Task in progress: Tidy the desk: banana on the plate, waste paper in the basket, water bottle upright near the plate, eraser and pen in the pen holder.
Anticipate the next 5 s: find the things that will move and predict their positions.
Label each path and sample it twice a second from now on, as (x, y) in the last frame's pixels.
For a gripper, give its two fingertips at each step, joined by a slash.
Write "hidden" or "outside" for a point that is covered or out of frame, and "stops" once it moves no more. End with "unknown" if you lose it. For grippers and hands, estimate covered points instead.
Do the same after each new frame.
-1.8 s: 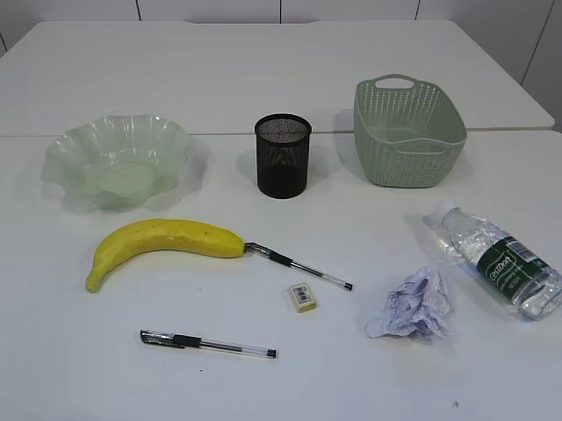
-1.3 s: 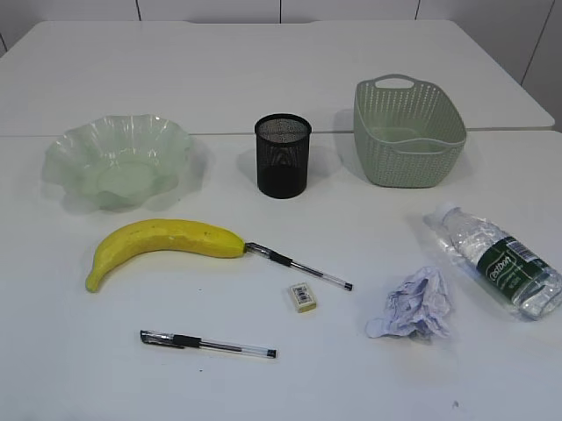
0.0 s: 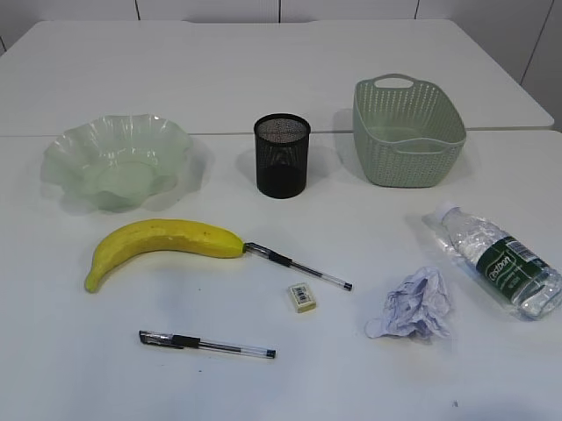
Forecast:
robot's left gripper: outside outside (29, 135)/(39, 179) outside outside/(3, 187) outside/(28, 186) (11, 162)/(43, 222) (76, 146)/(93, 210) (94, 164)/(110, 220) (122, 183)/(133, 231) (142, 192)/(151, 236)

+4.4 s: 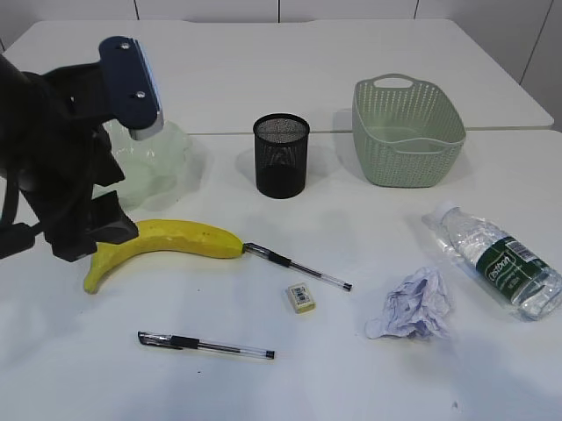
robot's left gripper: (108, 174)/(121, 223) (145, 196)/(154, 241) (139, 180)/(150, 221) (163, 215)/(171, 253) (176, 189)/(187, 224) (176, 203)/(185, 236) (168, 206)/(178, 237) (168, 202)/(177, 234) (170, 211)/(178, 243) stops

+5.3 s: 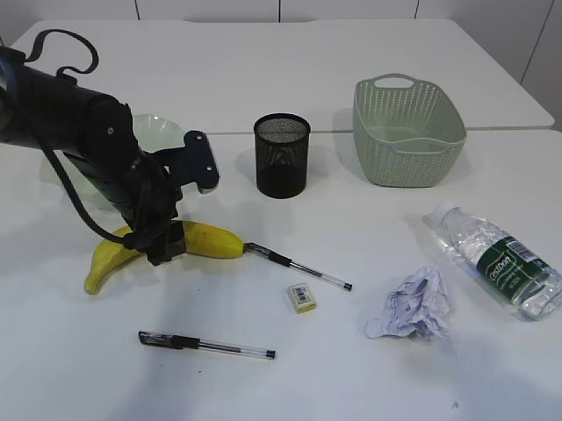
yellow banana: (160, 242) (160, 242) (165, 253) (165, 253) (164, 257) (164, 258) (177, 208) (175, 152) (143, 91) (92, 58) (84, 78)
clear pen with black grip: (299, 266) (299, 266) (307, 269) stops
robot's left gripper: (170, 213)/(178, 243) (171, 212)/(179, 241) (173, 222)/(181, 251) (171, 229)/(178, 257) (169, 238)/(174, 257) (170, 240)/(174, 256) (179, 205)/(186, 219) (188, 133)/(197, 147) (134, 70)/(149, 81) (73, 30)/(92, 37) (69, 62)/(86, 66)

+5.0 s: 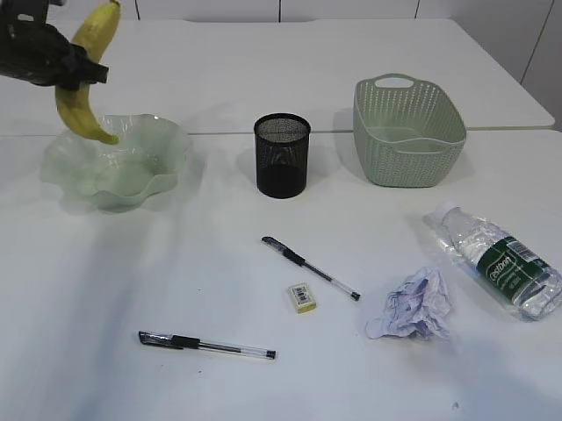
yellow banana: (83, 75) (97, 118) (100, 133) (101, 135) (102, 137) (105, 142) (114, 156) stops
robot's left gripper: (67, 58)/(85, 62) (81, 102)/(98, 105) (86, 117)/(102, 121) (85, 121)/(105, 125) (85, 121)/(106, 126) (86, 124)/(107, 128) (80, 123)/(113, 128) (36, 40)/(74, 45) outside/(40, 3) outside outside
robot's right gripper: outside outside outside outside outside outside outside outside (529, 319)/outside (459, 316)/(514, 323) (407, 287)/(453, 295)

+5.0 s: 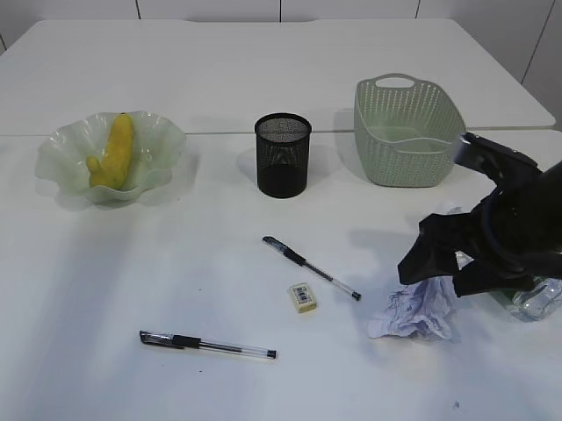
crumpled paper: (414, 308) (413, 308) (409, 308) (400, 295) (395, 268) (393, 194) (404, 62) (412, 58) (413, 112) (414, 118) (414, 151)
robot's right gripper: (407, 287)/(453, 295) (398, 301)/(442, 308) (399, 301)/(430, 306) (414, 303)/(415, 304) (404, 276)/(405, 276) (403, 197)/(404, 197) (416, 71)/(417, 70) (425, 61)/(426, 61) (419, 119)/(420, 119) (415, 114)/(425, 113) (405, 127)/(428, 124)

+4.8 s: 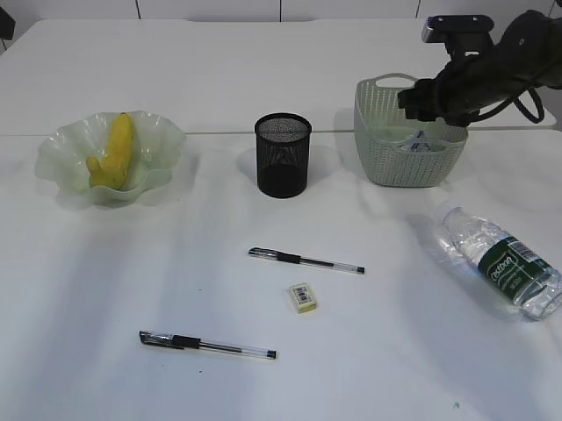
robot's right gripper: (407, 115)/(430, 112) (409, 135)/(432, 131) (428, 150)/(453, 148) (437, 151)/(463, 148) (461, 207)/(488, 203) (461, 208)/(488, 203) (462, 208)/(489, 203) (461, 208)/(491, 203) (465, 211)/(511, 198) (462, 228)/(502, 215) (459, 253)/(495, 240)

